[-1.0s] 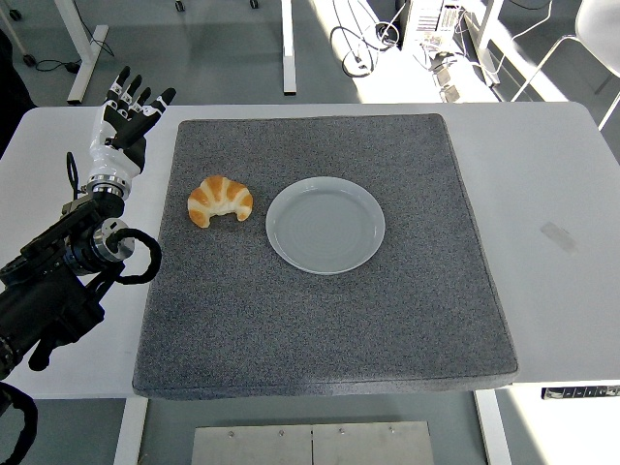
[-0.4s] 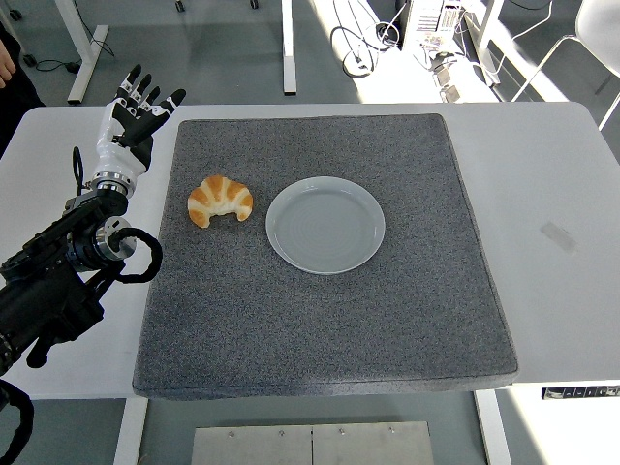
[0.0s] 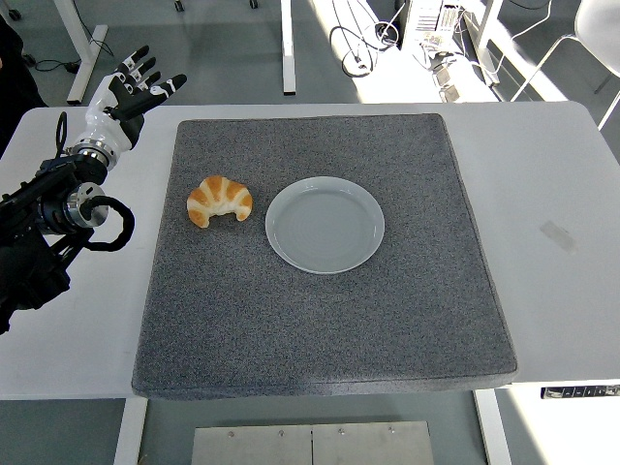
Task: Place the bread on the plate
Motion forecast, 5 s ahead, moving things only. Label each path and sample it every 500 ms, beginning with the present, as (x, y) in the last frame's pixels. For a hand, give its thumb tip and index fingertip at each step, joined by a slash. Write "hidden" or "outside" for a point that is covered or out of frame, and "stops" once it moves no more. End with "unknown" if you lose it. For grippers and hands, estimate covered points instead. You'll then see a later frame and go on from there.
croissant: (220, 200) (220, 200) (220, 200) (220, 200) (220, 200) (220, 200) (220, 200) (220, 200) (220, 200) (218, 201) (211, 183)
black and white robot hand: (185, 77)/(147, 46) (193, 78)/(164, 33) (212, 135)/(208, 81) (199, 180)/(210, 126) (200, 182)/(217, 129) (207, 201)/(229, 150) (218, 213)/(238, 163) (224, 217)/(242, 168) (228, 221)/(246, 174) (225, 213)/(239, 183) (219, 193)/(232, 163)
human hand: outside (17, 46)/(25, 55) (2, 56)/(10, 67) outside (3, 54)/(11, 65) (20, 43)/(28, 52) (10, 48)/(18, 58) stops

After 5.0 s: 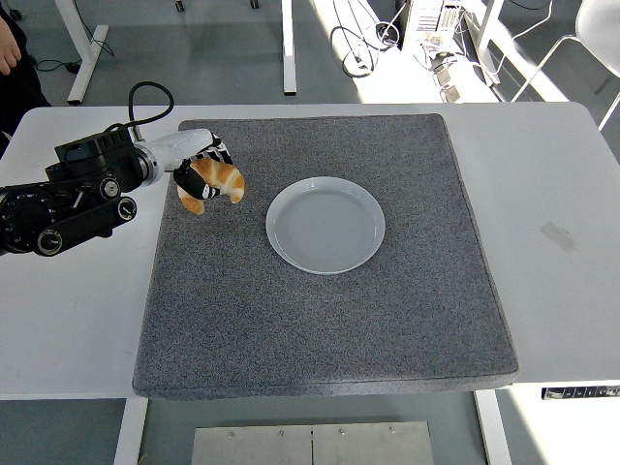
croissant: (211, 183) (235, 161) (287, 165) (305, 188) (310, 208) (312, 219) stops
black and white robot hand: (219, 193)/(232, 163) (243, 170)/(256, 140) (294, 173)/(309, 143) (311, 197)/(328, 168) (317, 217)/(335, 190) (319, 229)/(336, 201) (313, 231)/(335, 184) (314, 153)/(314, 96) (240, 71)/(207, 25) (157, 80)/(123, 60) (175, 80)/(143, 60)

